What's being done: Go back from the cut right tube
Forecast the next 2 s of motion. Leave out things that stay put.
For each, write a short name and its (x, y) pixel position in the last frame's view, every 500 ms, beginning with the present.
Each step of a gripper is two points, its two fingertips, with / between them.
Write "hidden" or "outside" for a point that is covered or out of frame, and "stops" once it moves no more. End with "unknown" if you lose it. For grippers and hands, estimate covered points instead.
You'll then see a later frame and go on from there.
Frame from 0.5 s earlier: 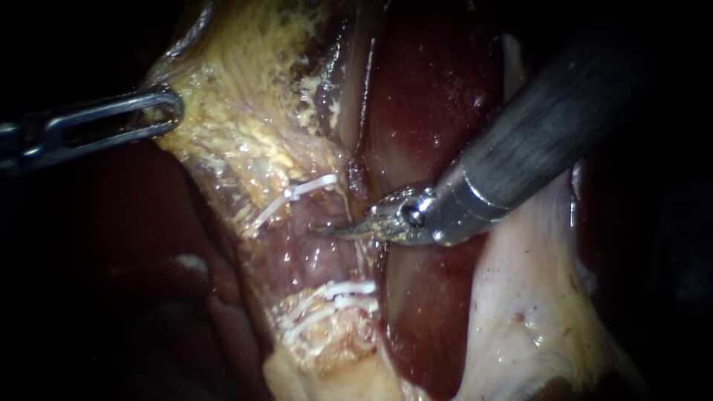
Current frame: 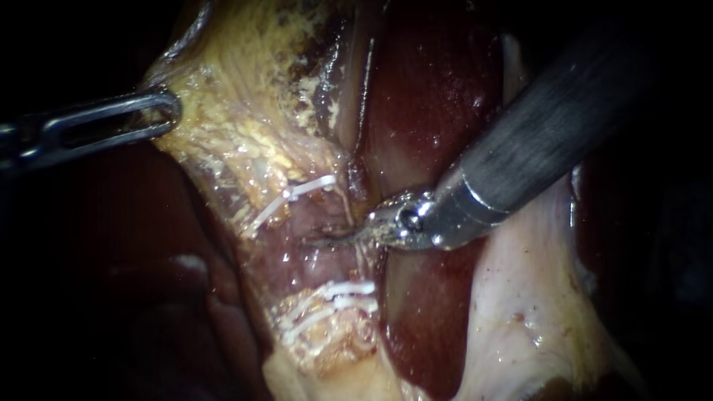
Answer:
yellowish gallbladder with clipped tubes: (263, 117) (263, 117) (264, 117) (273, 119) (301, 121)
left gripper: (180, 105)/(177, 115) (180, 106)/(177, 116) (182, 106)/(179, 117) (200, 111)/(197, 121) (258, 120)/(254, 130)
right gripper: (304, 241)/(304, 244) (328, 231)/(311, 263) (386, 227)/(388, 279) (440, 185)/(447, 244) (434, 188)/(441, 248)

